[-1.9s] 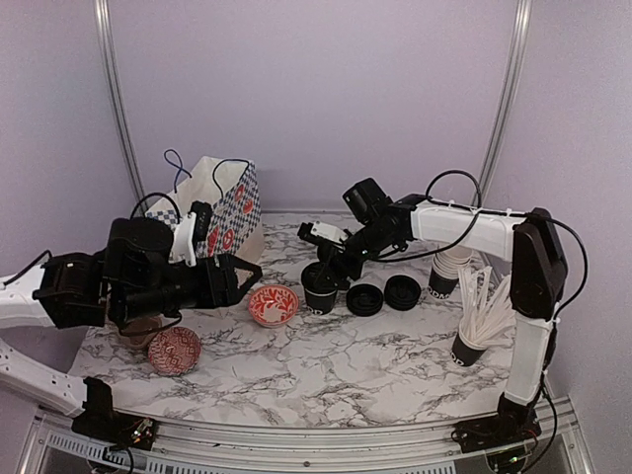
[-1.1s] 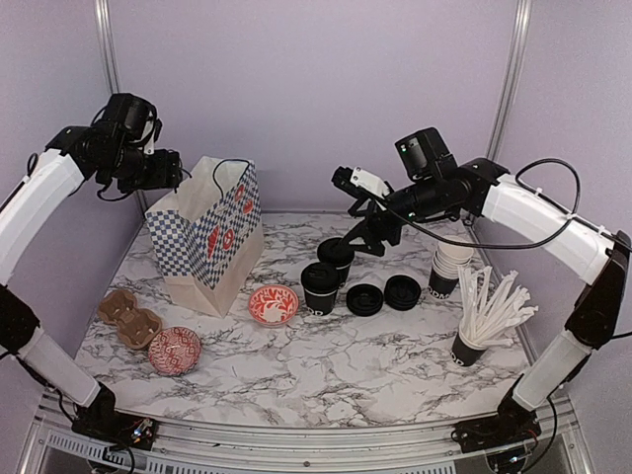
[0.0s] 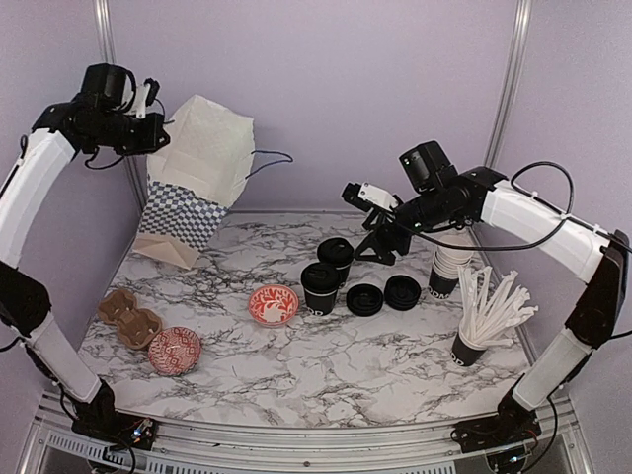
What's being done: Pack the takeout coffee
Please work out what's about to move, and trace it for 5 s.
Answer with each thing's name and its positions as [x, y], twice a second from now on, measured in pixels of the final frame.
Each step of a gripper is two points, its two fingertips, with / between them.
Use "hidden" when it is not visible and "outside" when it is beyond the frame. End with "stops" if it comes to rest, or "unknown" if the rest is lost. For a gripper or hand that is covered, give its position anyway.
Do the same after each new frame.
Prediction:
blue checkered paper bag: [196, 183] [256, 262] [320, 337] [341, 345] [346, 343] stops
brown cardboard cup carrier: [129, 319] [129, 319] [129, 319] [129, 319] [129, 319] [129, 319] [129, 319] [146, 310] [162, 302] stops
robot's left gripper: [168, 141]/[169, 141] [208, 165]/[208, 165] [304, 282]/[304, 283] [331, 273]/[334, 279] [235, 211]/[258, 232] [123, 298]/[146, 301] [138, 310]/[143, 310] [157, 314]/[162, 315] [174, 276]/[191, 280] [168, 282]/[180, 290] [159, 285]/[170, 293]
robot's right gripper: [356, 255]/[366, 228] [422, 194]/[439, 177] [422, 195]/[437, 179] [418, 201]/[431, 185] [414, 208]/[424, 192] [410, 223]/[415, 207] [410, 230]/[414, 215] [410, 232]/[414, 217] [409, 237]/[414, 222] stops

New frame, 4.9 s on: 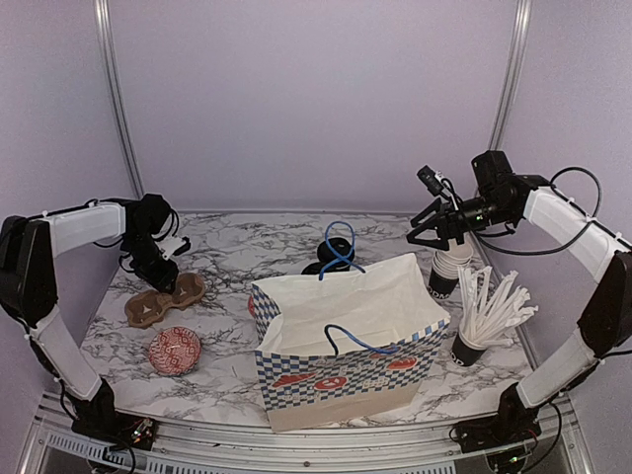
blue checkered paper bag: [347, 343] [347, 343] [347, 343] [347, 343] [347, 343] [347, 343] [342, 343] [314, 344] [276, 345] stops
brown cardboard cup carrier: [165, 300] [165, 300] [168, 279] [206, 248] [314, 238] [368, 274] [347, 325] [298, 351] [267, 359] [273, 361] [273, 361]
robot's left gripper: [159, 283]/[171, 292] [160, 293]/[170, 301] [163, 293]/[170, 297] [186, 205]/[194, 211] [287, 172]/[289, 184] [369, 263]/[369, 275] [343, 331]/[347, 341] [300, 353]/[303, 364] [256, 344]/[261, 363] [267, 315]/[275, 344] [268, 314]/[277, 343]
robot's right gripper: [408, 239]/[412, 225] [407, 241]/[411, 228] [407, 241]/[411, 228] [408, 235]/[411, 222] [411, 235]/[415, 221] [413, 234]/[419, 220] [414, 233]/[421, 219] [414, 234]/[420, 219] [388, 246]/[396, 228] [344, 230]/[357, 208] [334, 258]/[346, 236]

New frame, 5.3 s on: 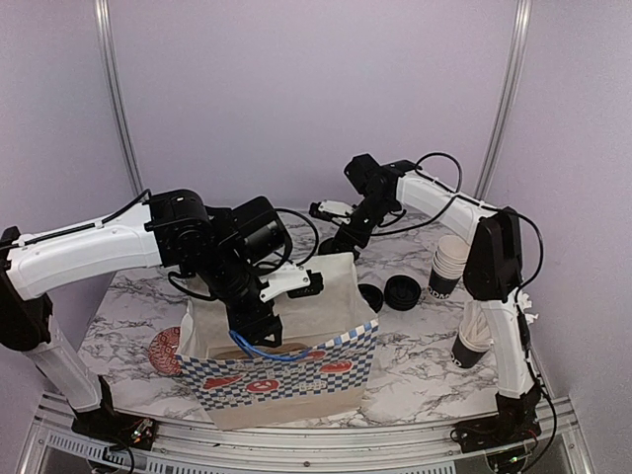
blue checkered paper bag: [279, 343] [279, 343] [279, 343] [279, 343] [279, 343] [279, 343] [279, 343] [282, 341] [285, 340] [288, 338] [295, 331]
brown cardboard cup carrier: [273, 361] [273, 361] [273, 361] [273, 361] [273, 361] [273, 361] [273, 361] [271, 360] [270, 359] [268, 358] [271, 346]
black lidded coffee cup: [336, 263] [336, 261] [357, 251] [387, 304] [398, 349] [395, 352] [387, 303] [362, 296] [333, 301] [304, 306] [308, 325]
robot's left gripper: [269, 315]/[277, 344] [270, 312]/[279, 341] [277, 282]/[288, 313] [277, 257]/[291, 290] [282, 262]/[296, 294] [277, 257]/[292, 290] [224, 212]/[239, 247] [241, 248]/[261, 287] [259, 261]/[267, 280] [271, 273]/[271, 273] [274, 258]/[275, 262]
robot's right gripper: [333, 262]/[344, 239] [334, 258]/[342, 239] [353, 219]/[363, 196] [399, 304]/[400, 276] [400, 356]/[395, 326] [397, 359]/[391, 328] [393, 319]/[389, 287] [403, 198]/[408, 163] [408, 253]/[389, 207] [329, 300]/[307, 258] [325, 327]/[306, 286]

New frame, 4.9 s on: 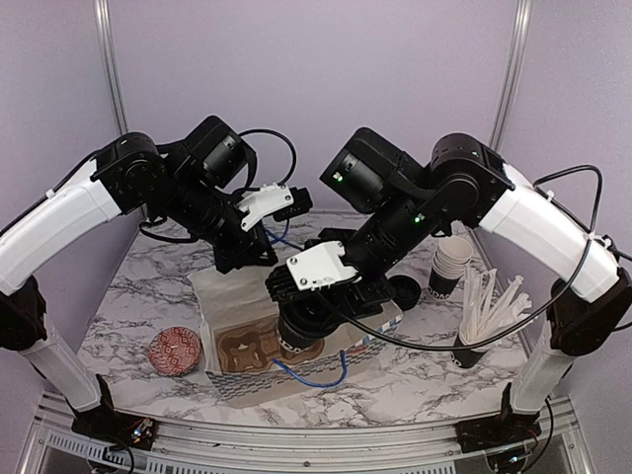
blue checkered paper bag: [292, 326] [314, 365] [336, 404] [338, 407] [323, 389] [321, 381] [328, 386] [337, 392] [341, 395] [339, 397] [320, 375]
brown cardboard cup carrier: [270, 344] [281, 361] [293, 379] [294, 382] [290, 379] [291, 377] [295, 381] [298, 385] [300, 387] [297, 390] [283, 384]
black lidded coffee cup: [304, 322] [334, 349] [363, 377] [376, 388] [348, 372] [338, 369] [339, 375] [341, 381] [337, 383] [331, 385] [311, 372]
robot's left gripper: [273, 260]/[274, 262] [296, 235]/[305, 269] [241, 208]/[264, 241] [276, 287]/[293, 310] [289, 309]/[302, 328] [291, 312]/[303, 330] [267, 308]/[284, 327] [280, 318]/[295, 334] [286, 320]/[300, 335] [286, 321]/[300, 336] [257, 297]/[274, 313]
robot's right gripper: [324, 326]/[303, 285] [362, 365]/[339, 324] [392, 403]/[364, 366] [405, 411]/[377, 379] [368, 392]/[345, 358] [358, 390]/[337, 356] [369, 395]/[350, 363] [367, 395]/[350, 364] [355, 396]/[336, 367] [350, 398]/[330, 370] [332, 392]/[310, 361]

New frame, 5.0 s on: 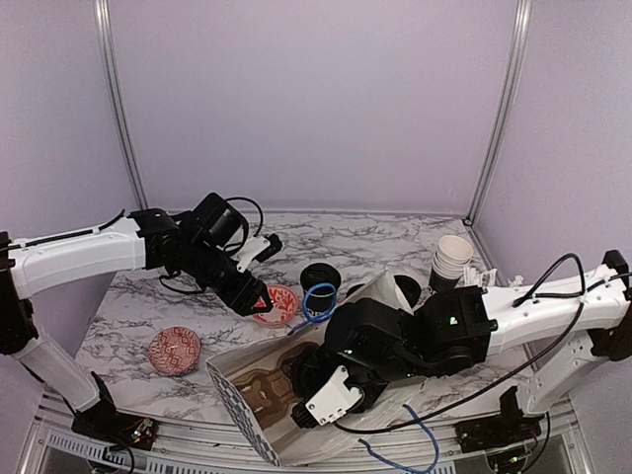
blue checkered paper bag: [319, 373] [307, 357] [314, 348] [313, 346] [313, 346] [313, 346] [304, 345] [263, 335] [254, 338] stops
brown cardboard cup carrier: [282, 383] [292, 382] [294, 377] [294, 377] [294, 377] [294, 378] [287, 377] [249, 368] [243, 371] [241, 371] hidden
black lidded coffee cup: [309, 371] [321, 370] [319, 362] [318, 357] [318, 354] [319, 357] [310, 356] [270, 350] [262, 350] stops
robot's left gripper: [252, 293]/[270, 309] [228, 278]/[247, 294] [224, 274]/[244, 289] [210, 242]/[232, 259] [233, 232]/[247, 257] [280, 266]/[286, 281] [264, 284]/[264, 284] [216, 271]/[216, 271] [212, 274]/[212, 274] [214, 278]/[214, 278] [216, 280]/[217, 281]
robot's right gripper: [332, 392]/[309, 362] [331, 386]/[309, 356] [332, 379]/[316, 350] [330, 374]/[304, 330] [316, 338]/[288, 285] [363, 203]/[359, 154] [350, 210]/[361, 183] [338, 227]/[350, 203] [310, 263]/[319, 235] [316, 274]/[325, 246] [317, 280]/[326, 253]

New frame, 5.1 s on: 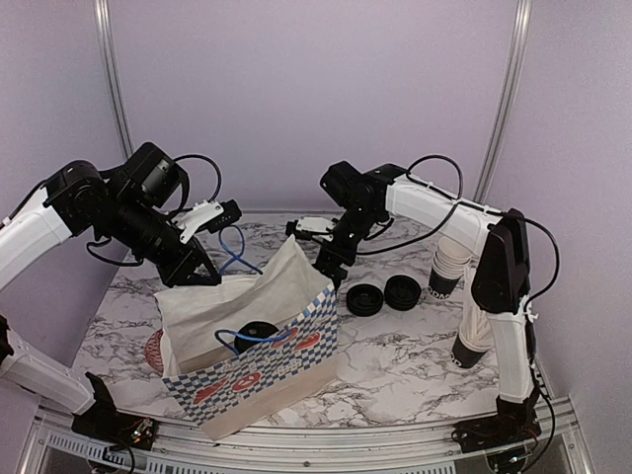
blue checkered paper bag: [251, 339] [252, 340] [278, 328] [302, 318] [304, 321] [304, 322] [313, 333] [334, 368] [331, 373] [331, 361] [337, 348]
black lidded coffee cup: [259, 350] [260, 348] [284, 337] [306, 329] [308, 329] [309, 329] hidden hidden hidden hidden hidden
black lidded coffee cup: [320, 288] [323, 282] [343, 231] [351, 203] [334, 229] [304, 267] [304, 335] [331, 384] [318, 382] [310, 367] [314, 352]
robot's left gripper: [217, 281]/[217, 281] [218, 283]/[219, 283] [251, 278]/[252, 279] [280, 254]/[282, 258] [270, 237]/[279, 253] [213, 208]/[236, 229] [214, 235]/[239, 251] [237, 258]/[259, 271] [222, 270]/[243, 280] [221, 320]/[225, 324] [221, 392]/[221, 392]
robot's right gripper: [318, 283]/[325, 256] [319, 285]/[325, 264] [347, 219]/[356, 197] [376, 163]/[383, 136] [370, 215]/[356, 175] [311, 269]/[297, 227] [312, 339]/[292, 300] [365, 429]/[331, 396] [337, 411]/[309, 373] [316, 365]/[299, 324] [324, 348]/[312, 309]

